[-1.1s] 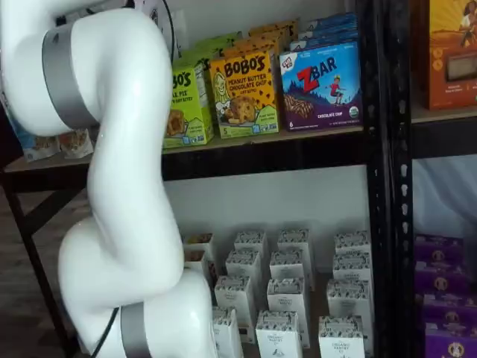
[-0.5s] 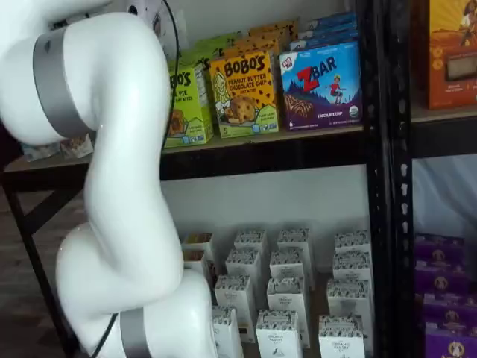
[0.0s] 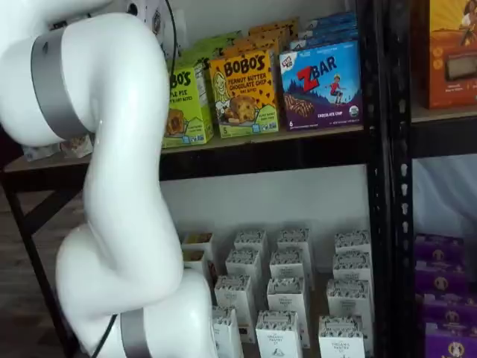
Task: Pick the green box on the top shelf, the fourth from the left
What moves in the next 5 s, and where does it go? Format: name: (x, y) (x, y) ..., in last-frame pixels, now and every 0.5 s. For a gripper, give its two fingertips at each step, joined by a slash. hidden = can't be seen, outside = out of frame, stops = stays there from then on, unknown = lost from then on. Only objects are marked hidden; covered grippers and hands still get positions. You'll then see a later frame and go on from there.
robot gripper: (139, 104)/(151, 92) (143, 96)/(154, 84) (150, 87)/(161, 77) (164, 86)/(172, 76) (174, 90)/(181, 81) (180, 94)/(186, 84) (179, 95)/(185, 86) stops

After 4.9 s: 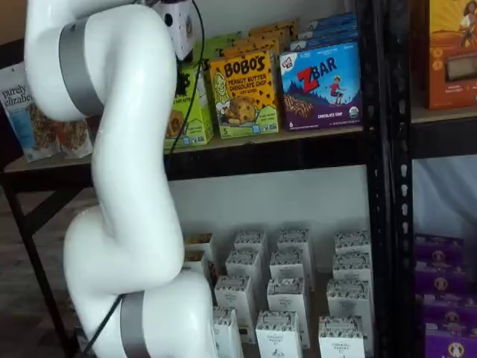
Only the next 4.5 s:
green Bobo's apple pie box: (180, 107) (180, 107) (180, 107) (179, 106) (178, 105) (177, 104) (175, 106) (173, 107) (171, 116) (174, 128)
robot gripper: (180, 95)/(183, 88) (180, 95)/(183, 89) (180, 95)/(183, 89) (176, 93)/(181, 87) (173, 90)/(178, 85) (170, 89)/(175, 83) (167, 88)/(172, 82) (163, 87)/(169, 81) (161, 95)/(167, 89) (163, 107)/(170, 100)

